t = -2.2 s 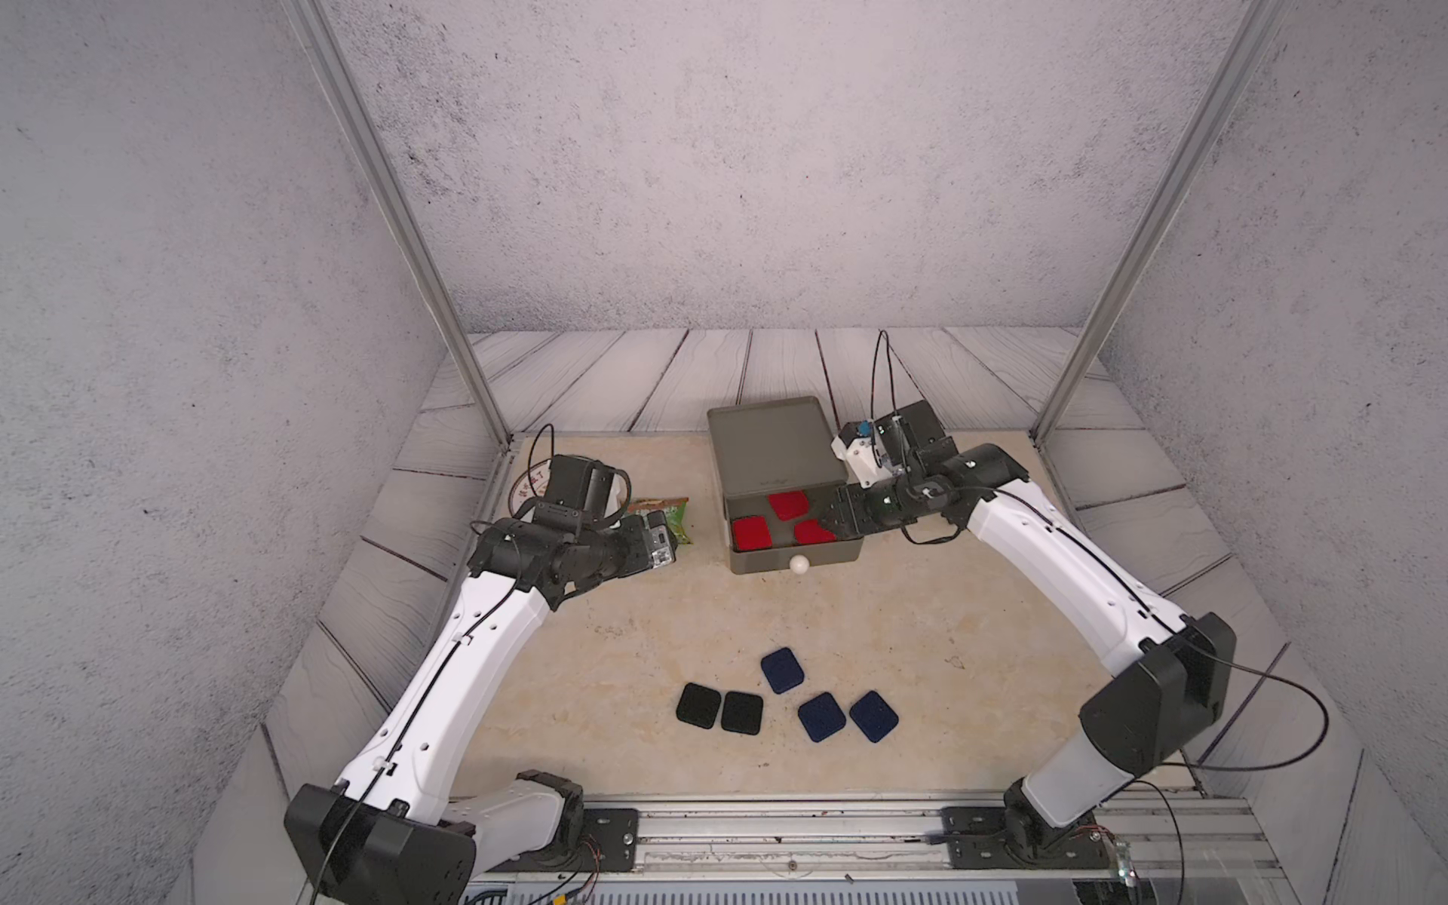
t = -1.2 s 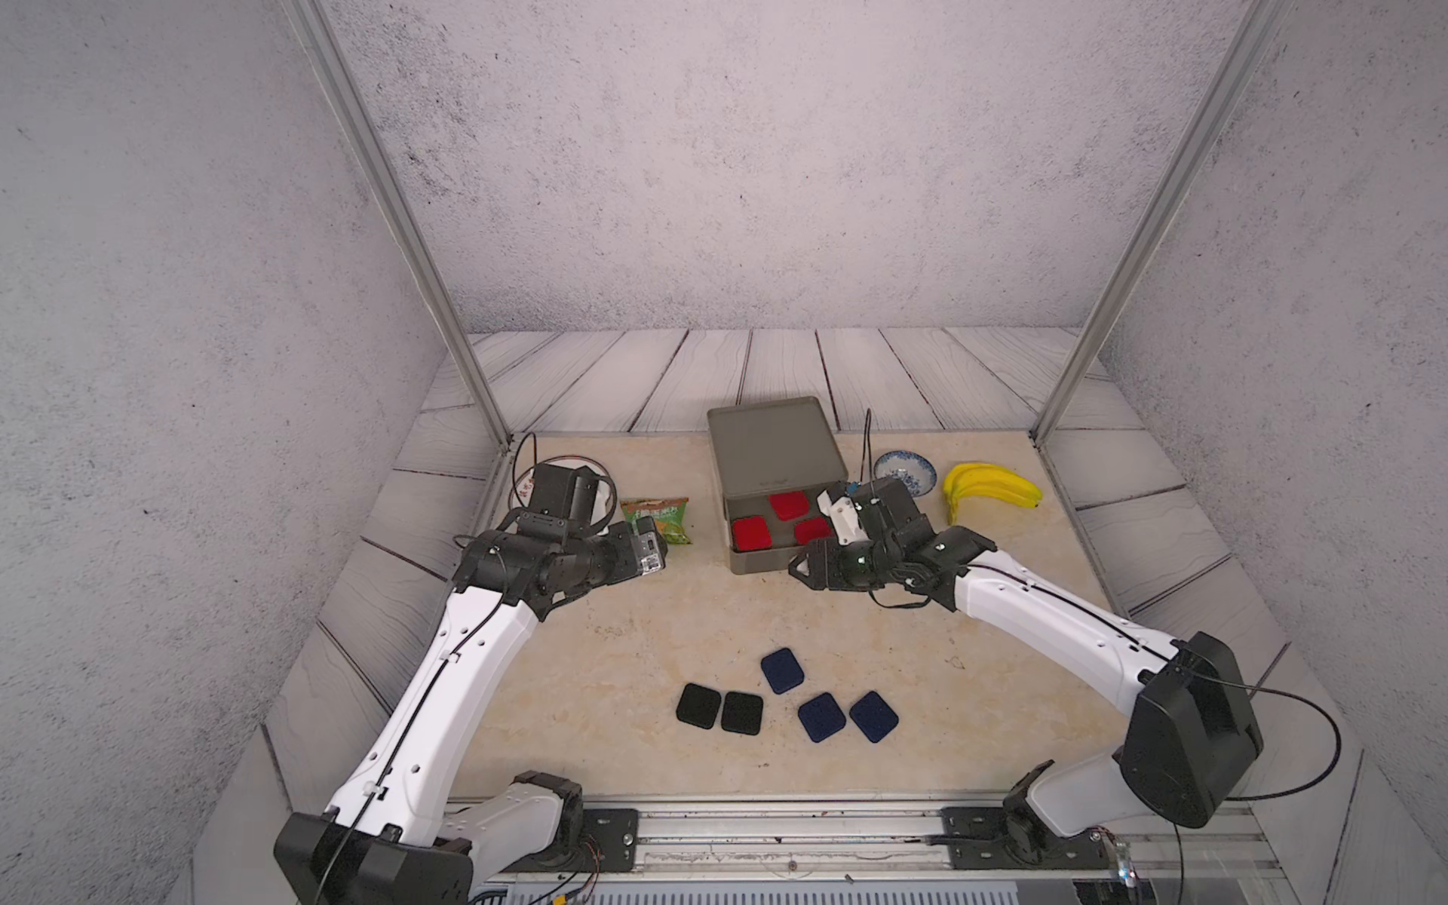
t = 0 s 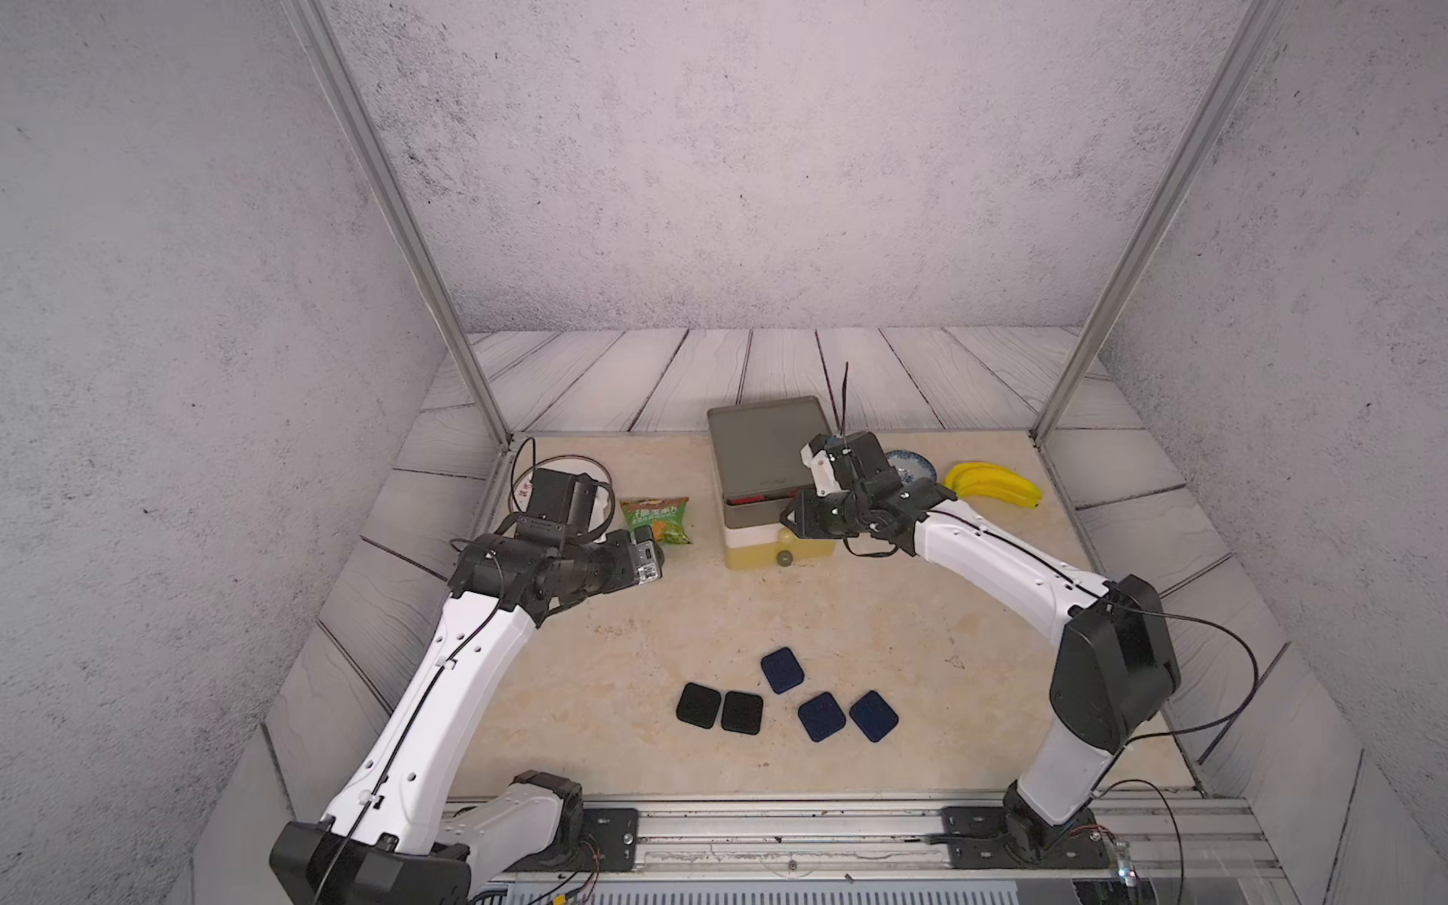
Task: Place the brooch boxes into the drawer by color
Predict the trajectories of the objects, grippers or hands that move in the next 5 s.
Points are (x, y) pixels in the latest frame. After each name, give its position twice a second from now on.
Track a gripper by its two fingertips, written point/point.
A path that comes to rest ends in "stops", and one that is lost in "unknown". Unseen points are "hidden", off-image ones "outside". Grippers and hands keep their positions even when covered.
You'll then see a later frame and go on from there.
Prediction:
robot's left gripper: (602, 576)/(661, 557) (601, 577)/(661, 558) (605, 574)/(664, 556) (616, 577)/(673, 563) (617, 596)/(674, 582) (617, 599)/(673, 584) (616, 604)/(672, 589) (615, 605)/(671, 590) stops
robot's right gripper: (780, 519)/(795, 519) (776, 509)/(798, 508) (793, 538)/(826, 533) (793, 560)/(826, 559) (773, 539)/(802, 542) (781, 541)/(808, 545) (812, 551)/(832, 564) (808, 538)/(811, 560) (795, 518)/(796, 540) (780, 520)/(781, 535) (777, 522)/(778, 533)

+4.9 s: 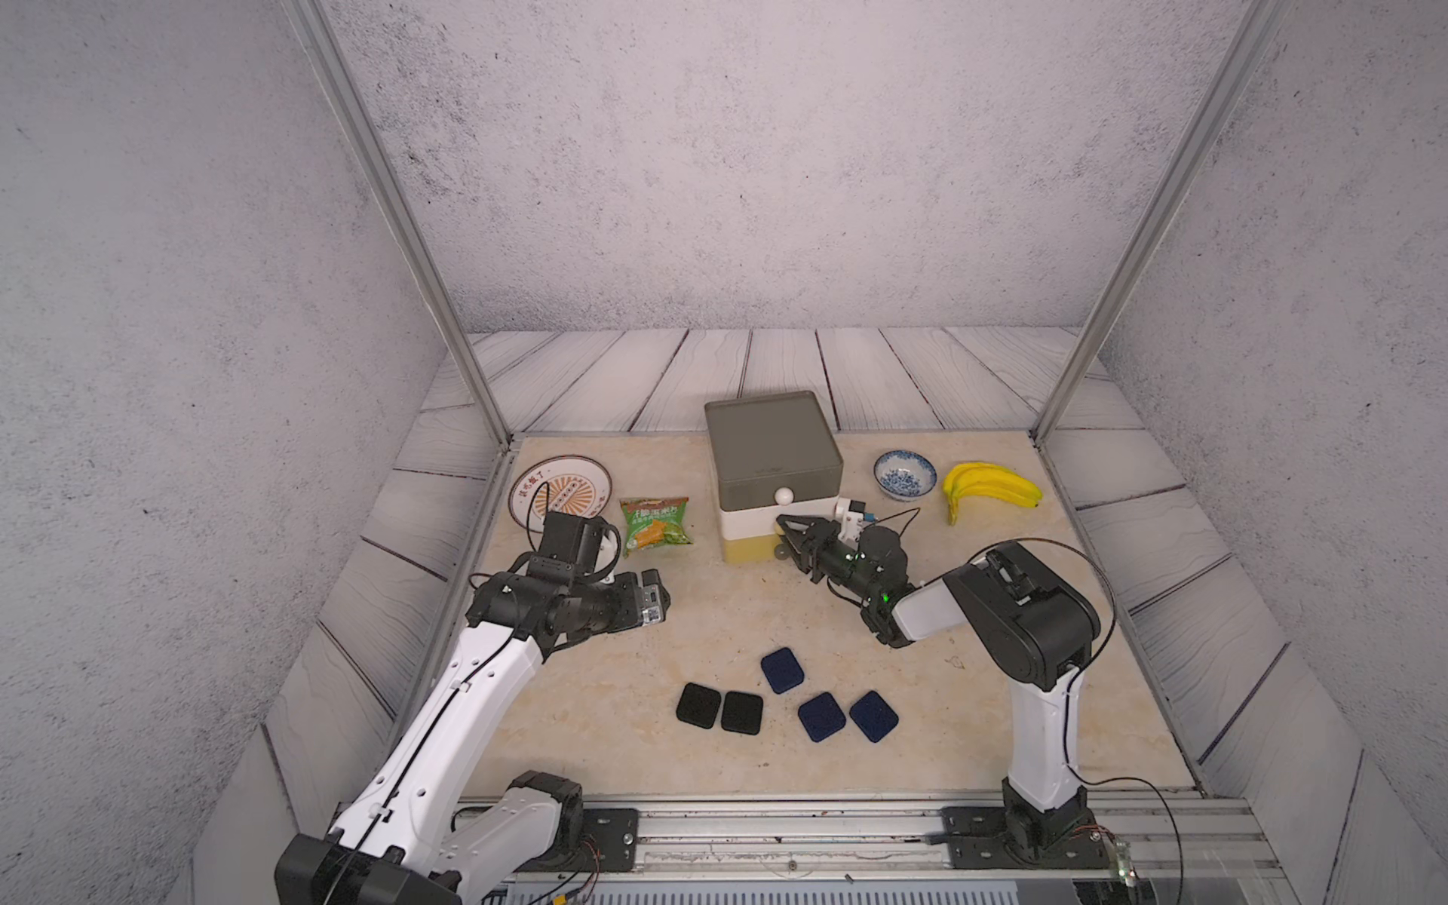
white drawer with yellow knob: (778, 518) (783, 536) (785, 545) stops
robot's left gripper: (610, 615)/(668, 600) (610, 628)/(666, 612) (611, 641)/(667, 623) (613, 647)/(668, 629) (619, 665)/(674, 644) (637, 694)/(692, 671) (656, 693)/(712, 672) (663, 704)/(720, 686) (666, 706)/(721, 690) stops
robot's right gripper: (778, 519)/(778, 530) (782, 549)/(784, 559) (785, 570)/(788, 580) (777, 575)/(784, 592) (783, 583)/(801, 604) (829, 595)/(864, 605) (838, 598)/(877, 603) (842, 601)/(879, 605) stops

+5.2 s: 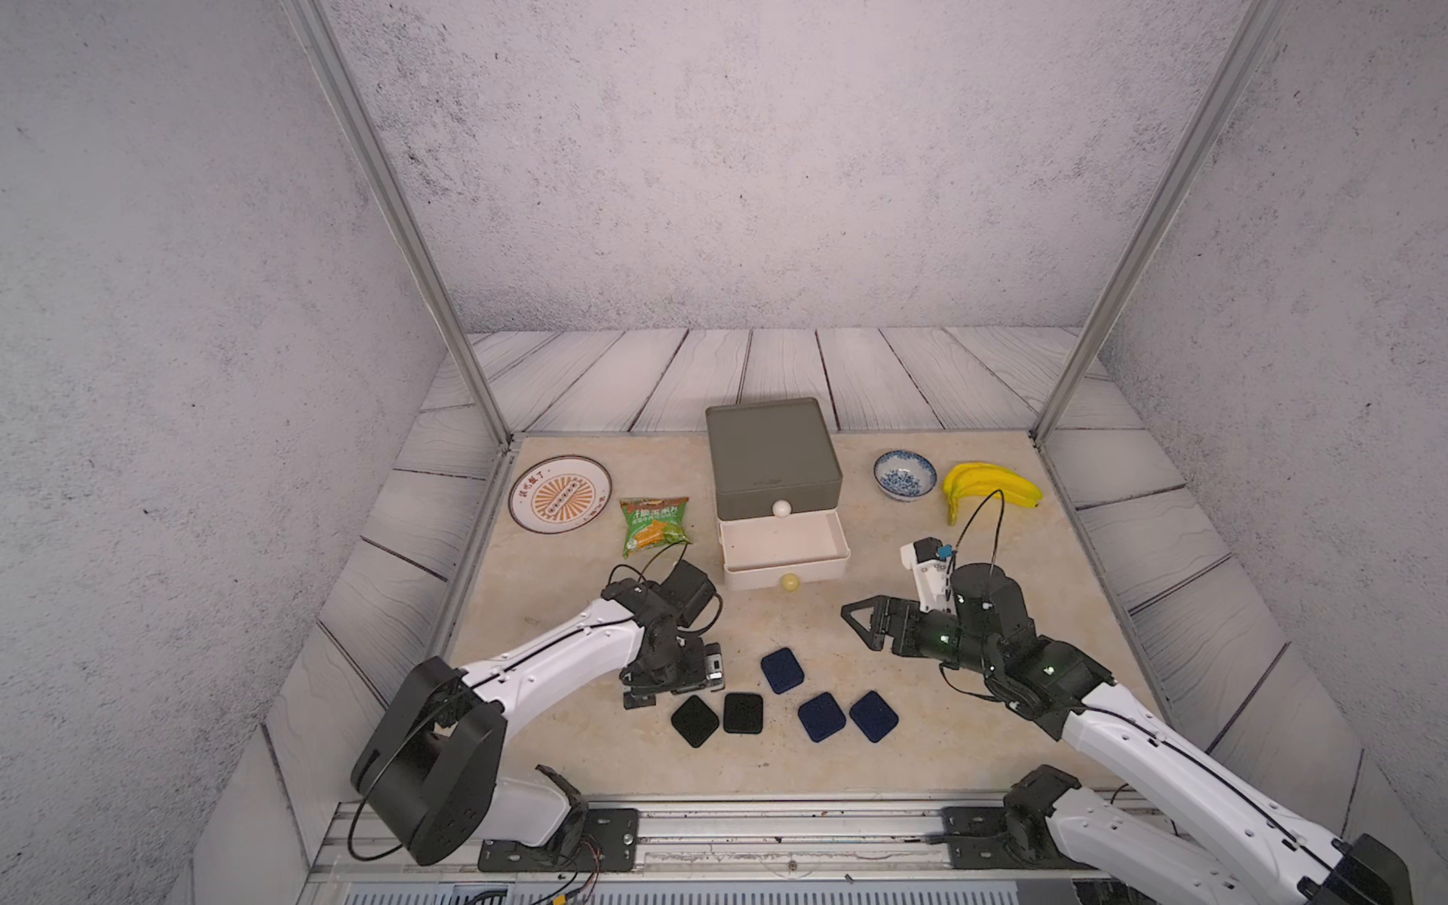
black brooch box: (695, 722) (695, 722) (696, 722) (695, 723) (691, 721) (694, 657) (704, 571) (708, 577) (707, 578) (707, 577) (722, 573)
robot's left gripper: (656, 701)/(716, 689) (646, 735)/(703, 704) (676, 729)/(724, 687) (670, 743)/(715, 702) (677, 738)/(703, 715) (688, 658)/(717, 638) (692, 571)/(721, 555) (694, 580)/(724, 565) stops
robot's right gripper: (843, 610)/(880, 615) (838, 616)/(874, 617) (829, 621)/(864, 617) (829, 621)/(862, 618) (828, 621)/(862, 619) (823, 599)/(854, 593) (760, 601)/(787, 588) (714, 584)/(737, 575) (710, 580)/(725, 575) stops

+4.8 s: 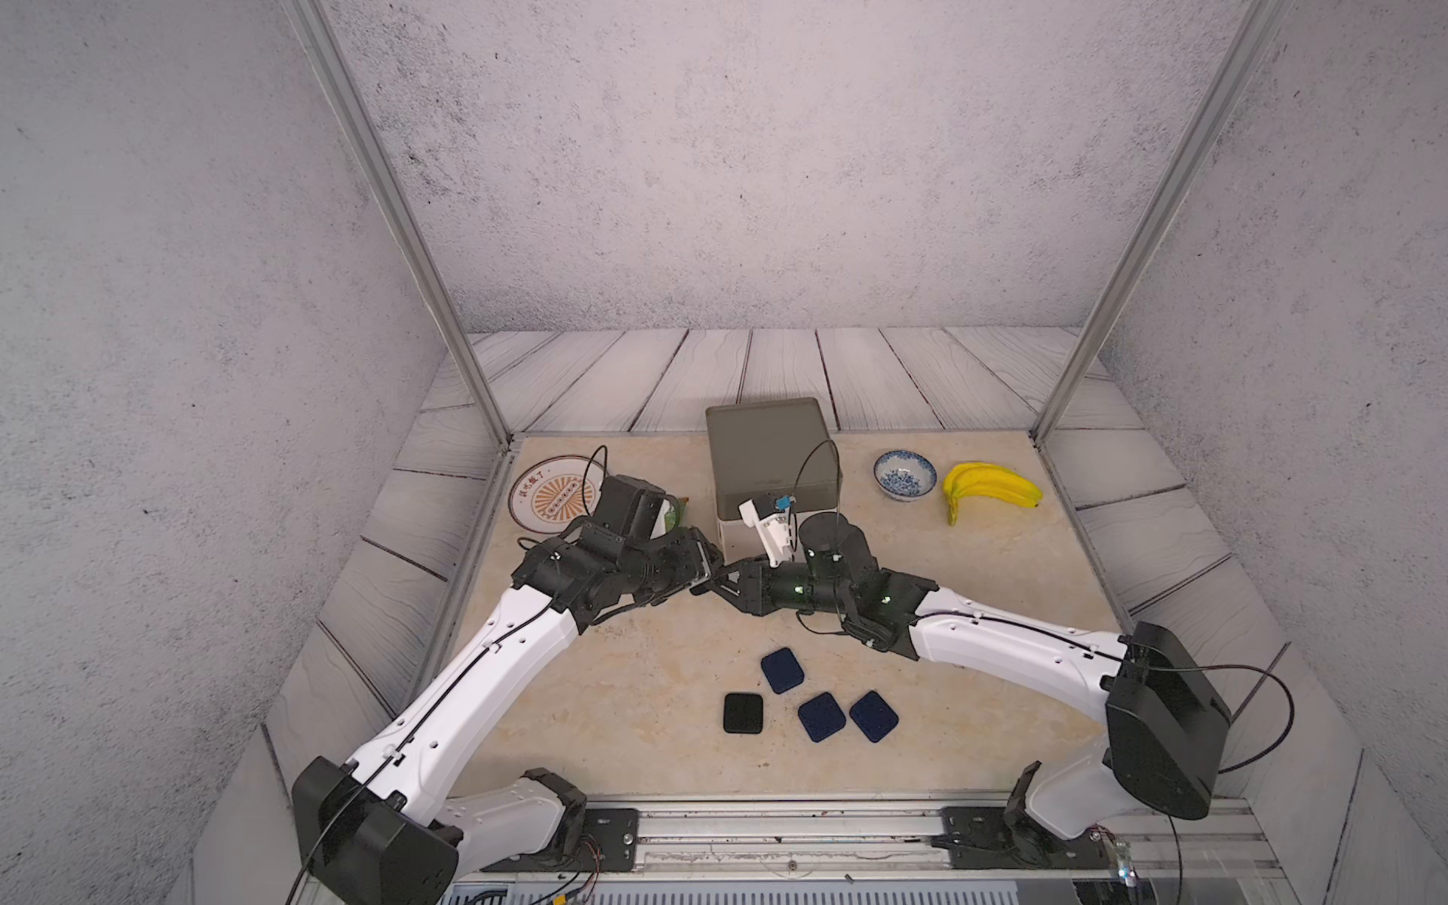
black brooch box: (708, 575) (742, 570) (778, 537) (759, 541) (752, 550) stops
robot's left gripper: (693, 575)/(721, 560) (633, 573)/(684, 545) (607, 626)/(660, 599) (606, 635)/(659, 608) (608, 649)/(661, 622) (610, 647)/(663, 621) (610, 647)/(663, 620) (614, 648)/(665, 620) (617, 649)/(668, 620) (613, 654)/(664, 625) (647, 684)/(704, 667)
robot's right gripper: (705, 579)/(715, 577) (746, 576)/(757, 574) (770, 539)/(782, 540) (756, 541)/(767, 544) (743, 539)/(766, 544) (735, 545)/(741, 545) (737, 548)/(739, 548) (738, 548)/(739, 548) (739, 544)/(741, 544) (775, 531)/(777, 531) (819, 511)/(856, 506)

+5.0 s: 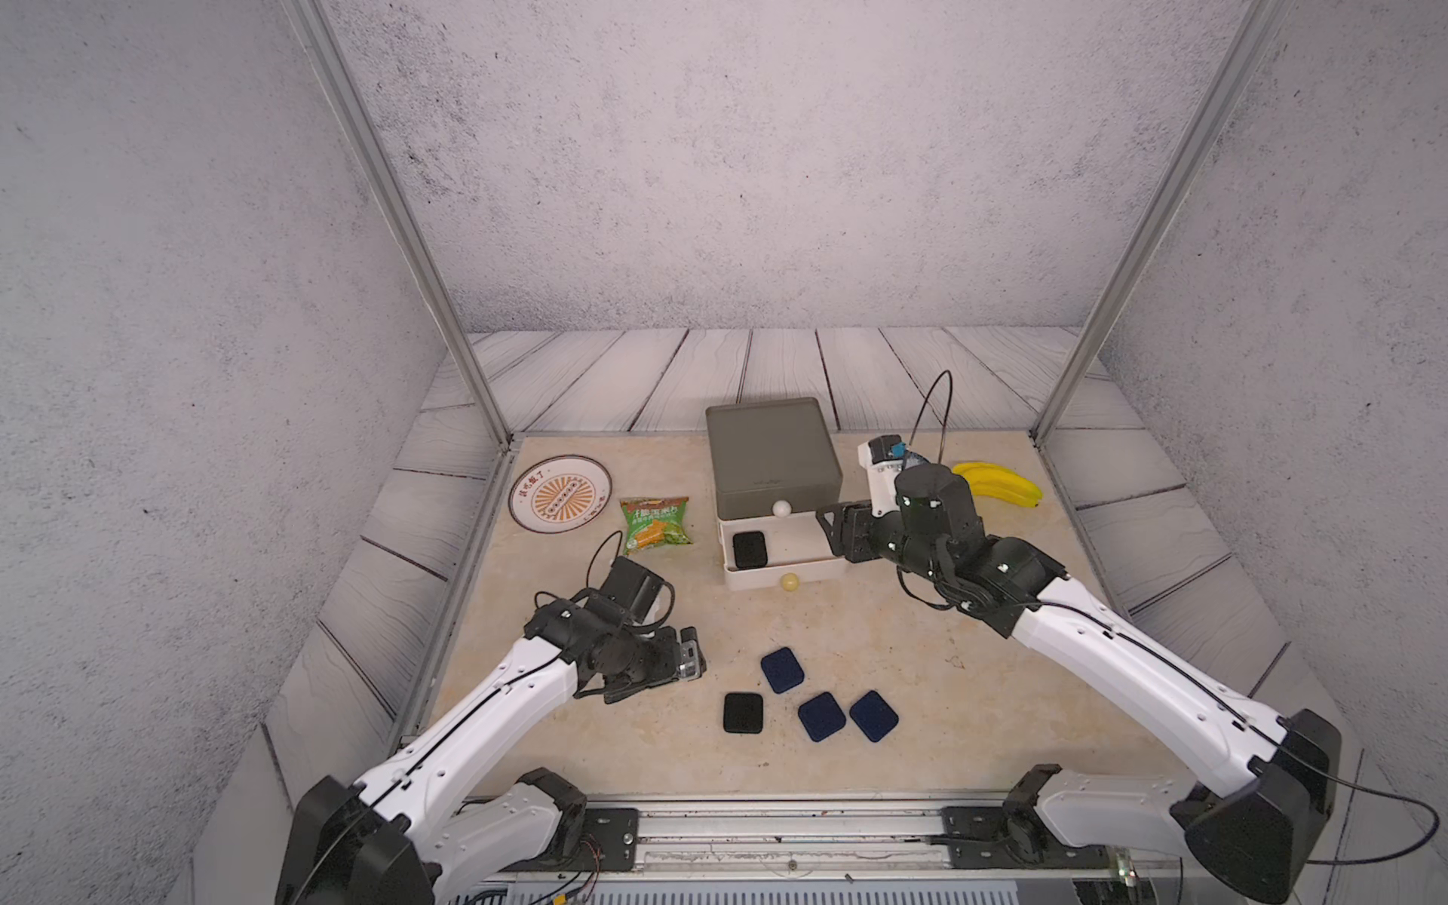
black brooch box: (742, 713) (742, 713) (742, 713) (741, 713) (737, 710) (734, 679) (742, 577) (749, 532) (751, 532) (749, 532) (791, 534)
robot's left gripper: (647, 684)/(704, 667) (696, 693)/(756, 700) (707, 697)/(766, 710) (712, 702)/(768, 714) (721, 711)/(757, 719) (716, 674)/(754, 681) (715, 556)/(743, 536) (739, 540)/(762, 516) (741, 538)/(763, 514) (739, 538)/(761, 513) (680, 545)/(719, 508)
robot's right gripper: (819, 511)/(856, 506) (864, 552)/(908, 548) (872, 558)/(917, 554) (875, 560)/(922, 555) (875, 560)/(922, 554) (851, 566)/(893, 557) (823, 589)/(853, 575) (767, 565)/(794, 553) (750, 540)/(775, 530) (745, 532)/(755, 528) (799, 541)/(811, 539)

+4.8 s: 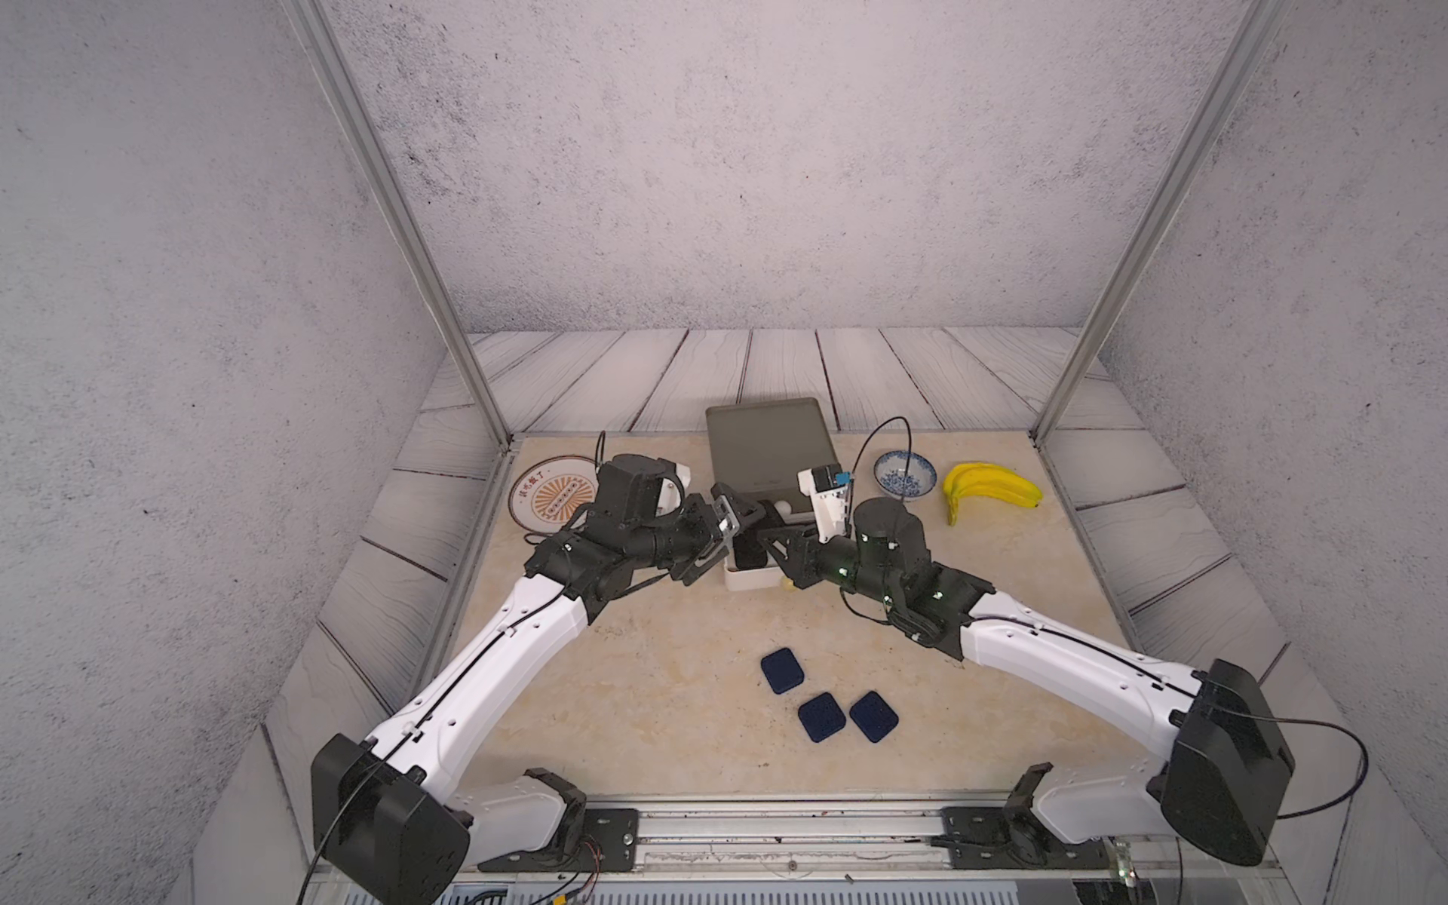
black brooch box: (765, 525) (830, 548) (812, 543) (789, 544) (771, 550) (771, 550) (771, 550) (772, 550) (778, 549) stops
robot's left gripper: (726, 547)/(761, 509) (645, 558)/(691, 526) (632, 569)/(682, 540) (629, 573)/(680, 545) (624, 578)/(677, 550) (572, 592)/(631, 563) (567, 601)/(624, 571) stops
robot's right gripper: (760, 533)/(772, 530) (825, 553)/(838, 554) (802, 546)/(813, 547) (788, 539)/(806, 541) (803, 541)/(821, 541) (763, 553)/(765, 553) (755, 547)/(756, 546) (753, 544)/(754, 544) (754, 553)/(756, 553) (772, 550)/(774, 550) (788, 539)/(801, 536)

